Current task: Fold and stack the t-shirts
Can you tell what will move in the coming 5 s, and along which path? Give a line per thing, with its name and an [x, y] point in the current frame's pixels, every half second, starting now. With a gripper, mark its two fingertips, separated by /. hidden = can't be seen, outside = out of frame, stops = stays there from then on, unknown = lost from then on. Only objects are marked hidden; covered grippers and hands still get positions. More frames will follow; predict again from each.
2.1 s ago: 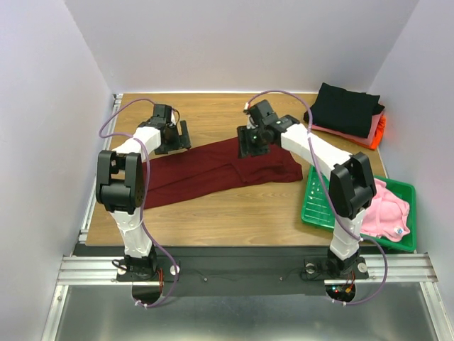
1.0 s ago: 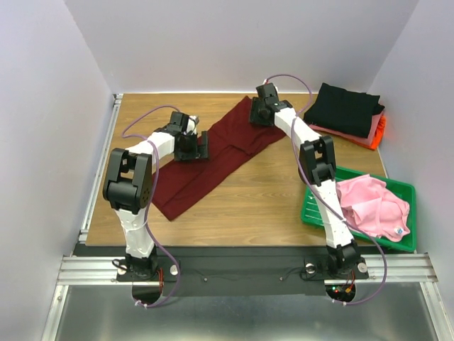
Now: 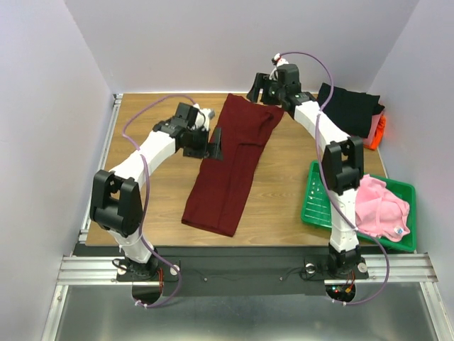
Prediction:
robot's left gripper: [203, 157]/[223, 159] [207, 186]/[226, 189] [218, 199]/[236, 199] [227, 189]/[245, 190] [212, 143]/[235, 147] [195, 186]/[218, 188] [196, 196]/[218, 197] [198, 206]/[219, 206] [199, 210]/[219, 209] [204, 220]/[223, 219] [206, 224]/[220, 223]
robot's right gripper: [246, 96]/[262, 97] [236, 130]/[250, 130] [235, 131]/[250, 132] [229, 122]/[243, 123] [234, 109]/[249, 109] [260, 167]/[277, 168] [267, 207]/[282, 209] [258, 216]/[272, 217] [260, 219]/[265, 219] stops

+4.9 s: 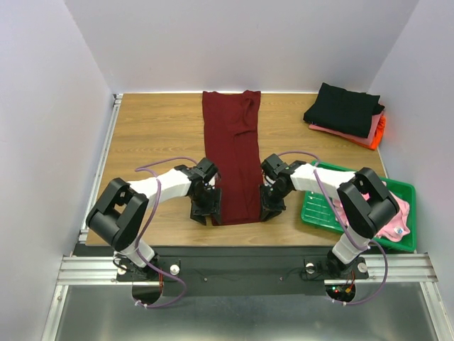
maroon t-shirt: [234, 157] [234, 157] [234, 155] [233, 149] [233, 144] [233, 137] [233, 132] stops
robot's left gripper: [206, 224]/[221, 223] [210, 222]/[214, 222] [215, 215]/[216, 215] [220, 205]/[221, 205] [219, 191]/[220, 191] [215, 172]/[217, 172] [213, 150]/[214, 150] [210, 150]/[211, 150] [200, 132]/[218, 131] [200, 134]/[219, 132] [199, 150]/[218, 147]
robot's right gripper: [260, 220]/[264, 221] [260, 220]/[264, 221] [260, 215]/[260, 215] [256, 197]/[256, 197] [254, 177]/[254, 177] [257, 158]/[257, 158] [257, 142]/[257, 142] [255, 136]/[255, 136] [251, 131]/[262, 131] [247, 124]/[258, 124] [253, 144]/[265, 145]

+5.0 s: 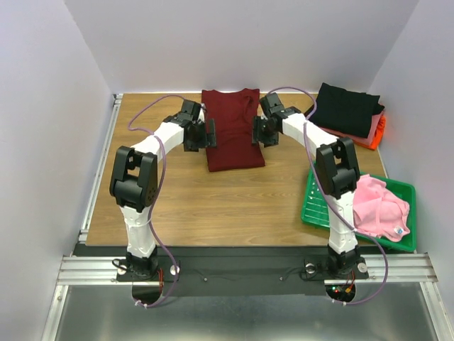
maroon t-shirt: [233, 130] [233, 130] [233, 130] [233, 130] [233, 130] [234, 132] [236, 134] [241, 143] [243, 155] [241, 149] [243, 146]
robot's left gripper: [199, 150]/[218, 148] [196, 163]/[214, 162] [196, 163]/[214, 162] [197, 162]/[214, 162] [203, 163]/[218, 163] [203, 169]/[214, 169] [211, 169]/[211, 169] [211, 180]/[211, 180] [211, 183]/[211, 183] [210, 159]/[210, 159] [217, 142]/[217, 142]
robot's right gripper: [253, 144]/[265, 145] [255, 156]/[265, 157] [255, 161]/[264, 163] [255, 163]/[264, 165] [257, 166]/[261, 166] [258, 167]/[262, 168] [260, 168]/[260, 168] [265, 180]/[265, 180] [268, 188]/[268, 188] [269, 161]/[269, 161] [276, 145]/[276, 145]

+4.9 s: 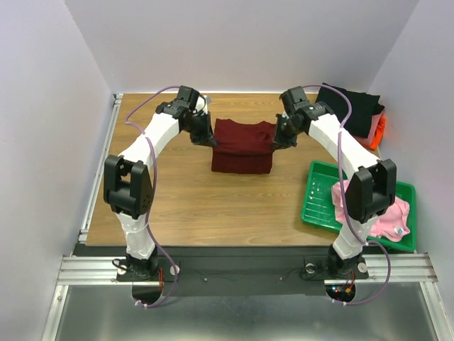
maroon t-shirt: [243, 146] [244, 145] [245, 141] [244, 138] [244, 139] [245, 150] [246, 166] [248, 169] [248, 168] [249, 163] [249, 163]
robot's left gripper: [216, 146]/[216, 146] [219, 133]/[219, 133] [220, 128]/[220, 128] [220, 125]/[220, 125] [215, 142]/[215, 142] [212, 164]/[212, 164] [213, 166]/[213, 166] [219, 156]/[219, 156] [223, 147]/[223, 147] [202, 114]/[221, 112] [205, 136]/[223, 132]
robot's right gripper: [275, 148]/[275, 148] [274, 136]/[274, 136] [274, 131]/[274, 131] [272, 127]/[272, 127] [277, 145]/[277, 145] [277, 168]/[277, 168] [280, 170]/[280, 170] [283, 162]/[283, 162] [282, 159]/[282, 159] [282, 125]/[294, 130] [276, 144]/[291, 149]

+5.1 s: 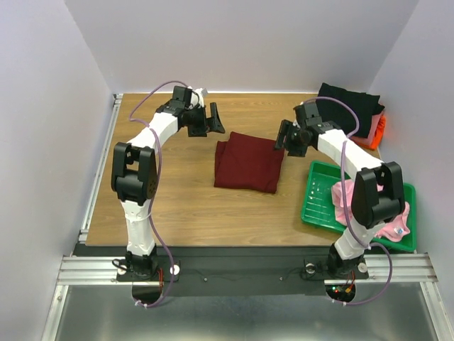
maroon t-shirt: [249, 163] [249, 163] [248, 163] [247, 163] [244, 163] [239, 163] [236, 163] [252, 153] [282, 119] [306, 101] [327, 98]
robot's left gripper: [208, 134]/[225, 131] [210, 148]/[227, 146] [208, 157]/[225, 155] [215, 158]/[230, 155] [222, 160]/[234, 156] [229, 161]/[241, 157] [231, 161]/[243, 157] [206, 153]/[219, 147] [202, 158]/[215, 152] stops
robot's right gripper: [275, 148]/[290, 153] [274, 159]/[291, 167] [271, 163]/[287, 171] [260, 161]/[276, 168] [248, 159]/[264, 165] [239, 159]/[254, 164] [246, 164]/[247, 164] [265, 152]/[267, 153] [285, 108]/[287, 109] [314, 93]/[317, 93] [341, 91]/[343, 93]

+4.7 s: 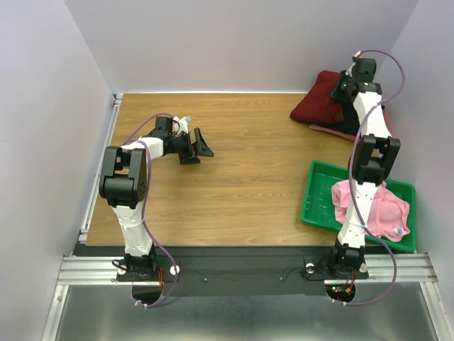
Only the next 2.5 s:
maroon t-shirt: [321, 99] [331, 98] [336, 98] stops
robot's left gripper: [201, 161]/[214, 156] [201, 161]/[214, 156] [199, 161]/[213, 155] [186, 146]/[204, 142] [178, 132]/[198, 128] [173, 127]/[194, 122]
robot's right gripper: [329, 92]/[331, 93] [344, 90]/[346, 91] [353, 91]/[357, 93] [367, 88]/[390, 97] [324, 104]/[348, 109] [244, 147]/[265, 146]

